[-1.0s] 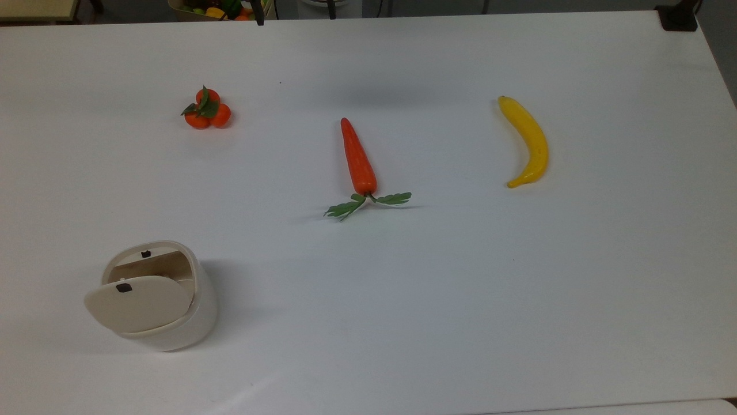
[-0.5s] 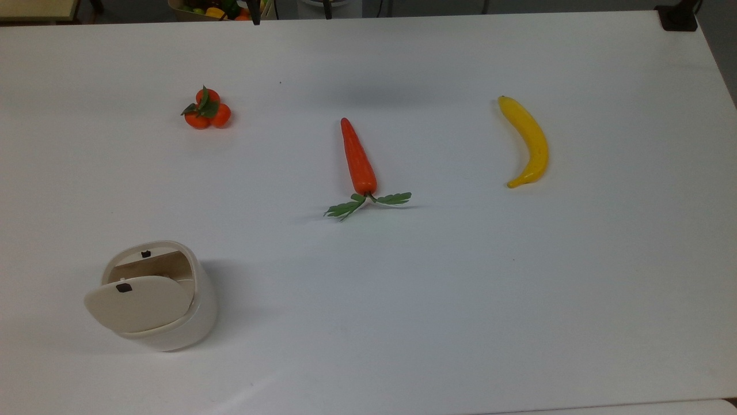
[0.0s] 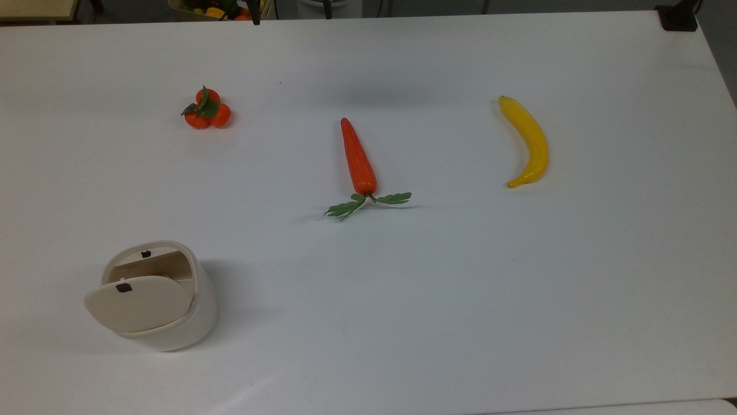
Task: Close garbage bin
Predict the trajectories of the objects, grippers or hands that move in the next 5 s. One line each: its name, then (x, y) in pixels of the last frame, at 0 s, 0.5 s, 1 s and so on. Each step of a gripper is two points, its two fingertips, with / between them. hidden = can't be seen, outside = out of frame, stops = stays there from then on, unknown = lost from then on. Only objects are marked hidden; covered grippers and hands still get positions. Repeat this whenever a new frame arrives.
gripper: (261, 23)/(326, 19) (266, 27)/(322, 21) (290, 30)/(301, 28) (292, 34)/(293, 34) (269, 66)/(269, 66) (224, 120)/(224, 120) (186, 171)/(186, 171) (152, 227)/(153, 228) (137, 264)/(138, 264) (121, 287)/(122, 287) (119, 292)/(119, 292)

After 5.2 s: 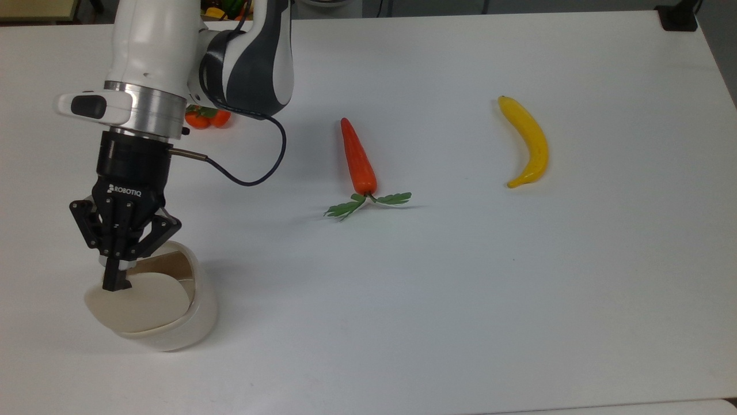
gripper: (110, 291)/(111, 291) (113, 289)/(114, 289) (124, 274)/(125, 274) (139, 266)/(139, 266) (140, 264)/(140, 264) (140, 263)/(140, 263) (120, 243)/(121, 243) (154, 163)/(158, 164) (166, 40)/(214, 43) outside outside

